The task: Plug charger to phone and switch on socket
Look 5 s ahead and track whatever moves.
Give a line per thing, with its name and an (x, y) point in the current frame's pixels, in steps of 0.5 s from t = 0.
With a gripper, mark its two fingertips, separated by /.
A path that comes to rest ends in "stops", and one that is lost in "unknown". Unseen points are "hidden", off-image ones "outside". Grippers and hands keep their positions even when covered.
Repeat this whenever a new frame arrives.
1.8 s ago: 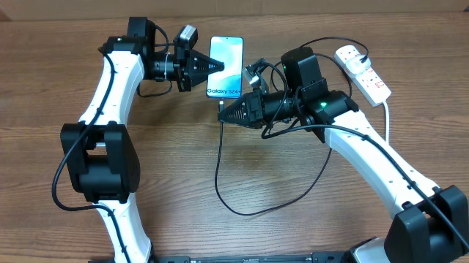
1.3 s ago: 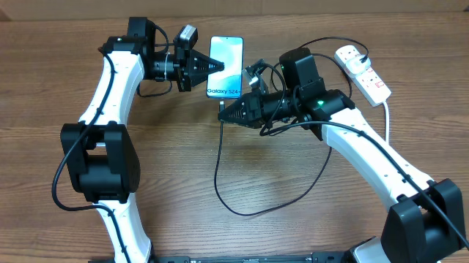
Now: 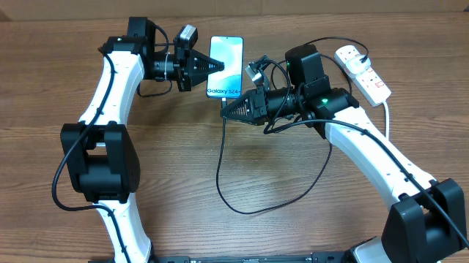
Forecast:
robot's right gripper: (224, 114)/(224, 114) (223, 115)/(223, 115) (225, 113)/(225, 113) (226, 112)/(226, 112) (221, 109)/(221, 109) (223, 108)/(223, 108) (227, 108)/(227, 108) (230, 108)/(230, 108) (229, 107)/(229, 107) (229, 107)/(229, 107) (229, 98)/(234, 105)

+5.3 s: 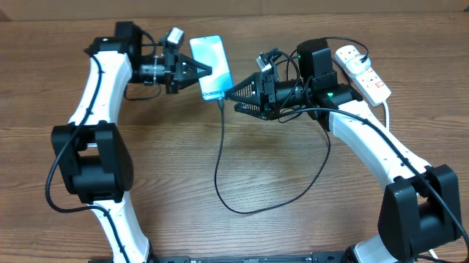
blue-screen Galaxy smartphone: (212, 68) (221, 87) (228, 101) (231, 109) (233, 116) stops
black charger cable plug: (221, 104) (221, 123) (223, 136) (228, 142) (233, 146) stops
robot's left gripper: (210, 71)/(210, 71) (210, 97)/(210, 97) (226, 101)/(226, 101) (229, 115)/(229, 115) (231, 117)/(231, 117) (213, 118)/(220, 114) (189, 94)/(198, 91) (126, 64)/(172, 62) (126, 72)/(173, 69) stops
robot's right gripper: (228, 97)/(236, 107) (243, 110)/(263, 122) (250, 116)/(274, 126) (250, 116)/(275, 126) (250, 116)/(275, 127) (250, 117)/(275, 128) (255, 116)/(282, 126) (314, 86)/(336, 104) (387, 60)/(419, 76) (383, 70)/(417, 80) (385, 64)/(419, 73)

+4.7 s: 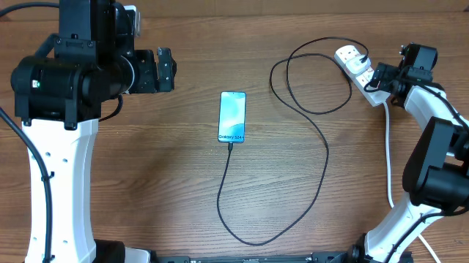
robot's right gripper: (380, 75)/(413, 84) (393, 50)/(429, 60) (380, 57)/(412, 71) (376, 82)/(400, 96) (379, 68)/(403, 85) (374, 71)/(395, 89) (371, 70)/(391, 89) (371, 71)/(390, 90) (370, 72)/(390, 91) (369, 73)/(390, 91) (365, 82)/(387, 101)

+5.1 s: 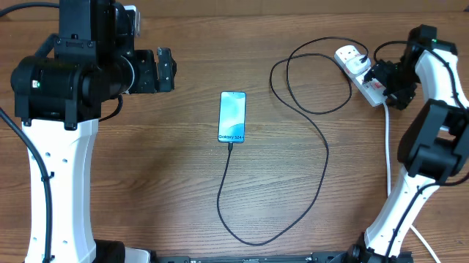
robot's right gripper: (366, 84)/(389, 104) (400, 78)/(430, 106) (368, 101)/(406, 127) (321, 143)/(360, 163) (309, 186)/(348, 206) (305, 185)/(345, 202) (302, 155)/(342, 165) (330, 135)/(366, 141) (333, 145)/(368, 147) (332, 148)/(368, 145) (333, 147)/(371, 142)

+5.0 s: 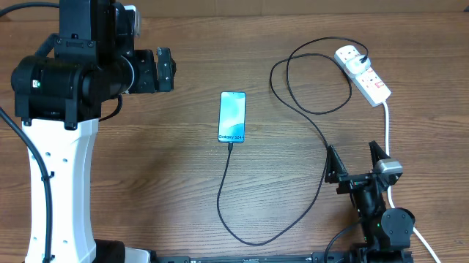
robot's left gripper: (125, 72)/(172, 69) (125, 72)/(172, 69) (125, 72)/(172, 69) (125, 72)/(172, 69) (125, 72)/(172, 69) (125, 72)/(172, 69) (125, 72)/(172, 69) (125, 72)/(172, 69) (124, 75)/(171, 71) (122, 105)/(167, 102) (114, 158)/(156, 154)

